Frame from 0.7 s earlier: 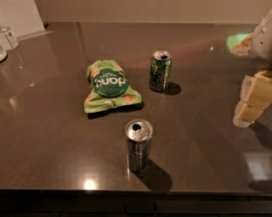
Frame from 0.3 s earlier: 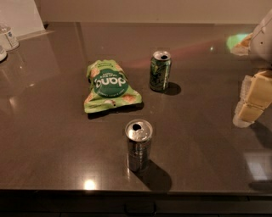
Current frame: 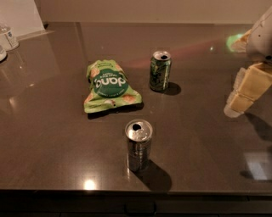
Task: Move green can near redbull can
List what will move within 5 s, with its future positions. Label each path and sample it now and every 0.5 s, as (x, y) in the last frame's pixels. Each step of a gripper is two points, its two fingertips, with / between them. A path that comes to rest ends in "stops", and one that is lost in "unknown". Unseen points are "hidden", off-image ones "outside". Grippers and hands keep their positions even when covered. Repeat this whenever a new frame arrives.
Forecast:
green soda can: (160, 71) (160, 71) (160, 71) (160, 71) (160, 71) (160, 71) (160, 71) (160, 71) (159, 72) (163, 73) (169, 73)
robot gripper: (229, 114)/(232, 47) (212, 95)/(225, 42) (194, 86)/(212, 42) (177, 84)/(196, 44) (166, 82)/(186, 45) (159, 81)/(178, 47) (154, 81)/(171, 50) (153, 80)/(166, 54) (155, 75)/(162, 60) (160, 76)/(165, 58) (167, 77)/(171, 57)

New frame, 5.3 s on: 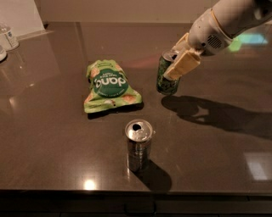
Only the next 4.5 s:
green soda can: (169, 73) (172, 78) (174, 88) (174, 101) (175, 114) (171, 124) (167, 131) stops
robot gripper: (167, 77)/(171, 57) (171, 83)/(173, 59) (174, 94)/(173, 69) (175, 108)/(171, 81) (176, 121)/(169, 94) (172, 132)/(163, 104) (169, 139)/(159, 110) (168, 142)/(158, 112) (167, 142)/(157, 111) (177, 154)/(159, 100)

